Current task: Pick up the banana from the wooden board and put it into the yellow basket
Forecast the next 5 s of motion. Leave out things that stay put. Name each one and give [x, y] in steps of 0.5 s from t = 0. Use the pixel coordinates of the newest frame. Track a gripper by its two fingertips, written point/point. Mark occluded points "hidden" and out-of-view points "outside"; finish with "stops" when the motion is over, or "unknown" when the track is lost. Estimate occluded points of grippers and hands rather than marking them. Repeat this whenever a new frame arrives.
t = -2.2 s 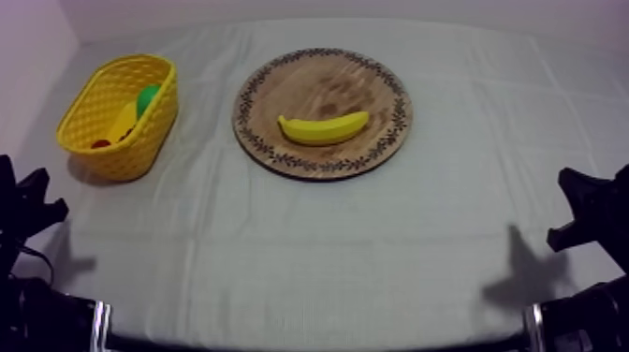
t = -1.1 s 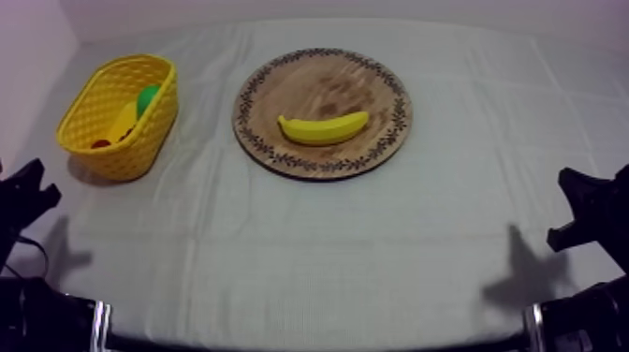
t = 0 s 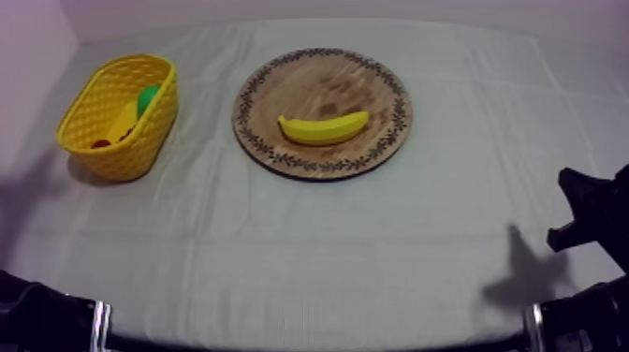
robot's left gripper: outside outside outside outside [303, 31]/[303, 31] [291, 30]/[307, 50] [271, 29]/[293, 72] [273, 60]/[291, 104] [288, 85]/[303, 125] [302, 103]/[316, 140] [309, 109]/[319, 140]

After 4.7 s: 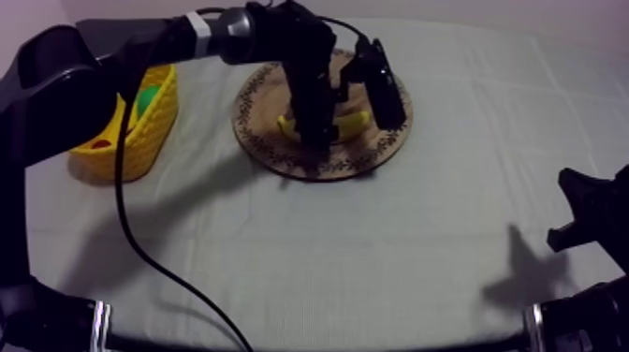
yellow banana: [323, 129] [321, 125] [315, 110] [280, 69] [188, 34] [118, 40] [103, 59] [98, 88] [96, 101] [104, 106] [114, 112]
robot's left gripper: [306, 105]/[319, 141] [310, 114]/[317, 136] [308, 108]/[314, 127] [279, 62]/[289, 80] [172, 30]/[188, 44] [100, 30]/[121, 35] [100, 47]/[121, 49] [92, 85]/[112, 86] [90, 95]/[109, 96] [88, 96]/[116, 98] [82, 88]/[120, 91]

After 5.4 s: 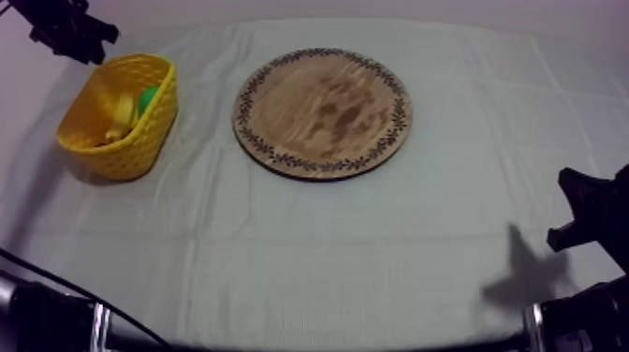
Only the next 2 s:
robot's left gripper: [85, 59]/[99, 60] [58, 50]/[59, 50] [24, 109]/[24, 109] [35, 156]/[35, 156] [55, 175]/[55, 175]

